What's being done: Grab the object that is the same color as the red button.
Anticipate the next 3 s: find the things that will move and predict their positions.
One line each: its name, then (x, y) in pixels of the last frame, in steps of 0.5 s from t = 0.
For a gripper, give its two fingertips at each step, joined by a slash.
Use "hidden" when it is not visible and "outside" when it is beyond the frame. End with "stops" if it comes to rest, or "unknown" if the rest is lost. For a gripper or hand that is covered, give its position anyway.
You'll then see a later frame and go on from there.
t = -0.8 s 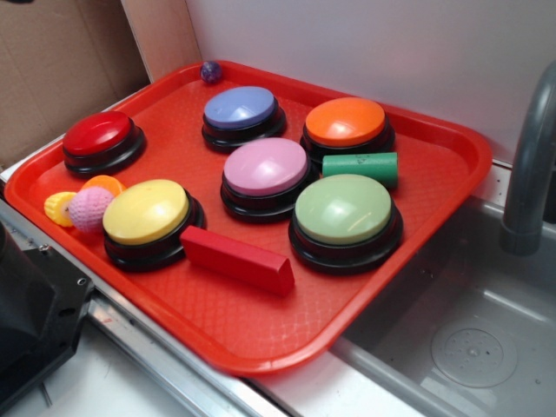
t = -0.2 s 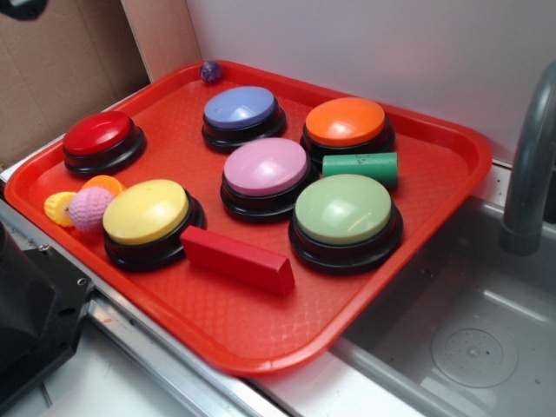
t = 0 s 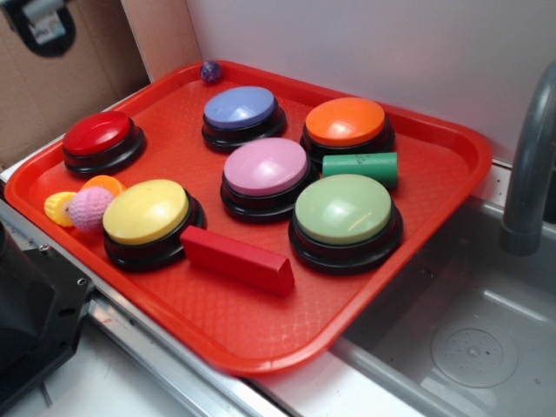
red rectangular block: (237, 260) (237, 260) (237, 260) (236, 261) (235, 262) (215, 212) (194, 162)
robot's right gripper: (30, 14)/(58, 45) (159, 113)/(141, 167) (252, 200)/(210, 259) (267, 252)/(217, 308) (265, 264)/(226, 313) (250, 267)/(228, 297) (212, 173)/(211, 197)

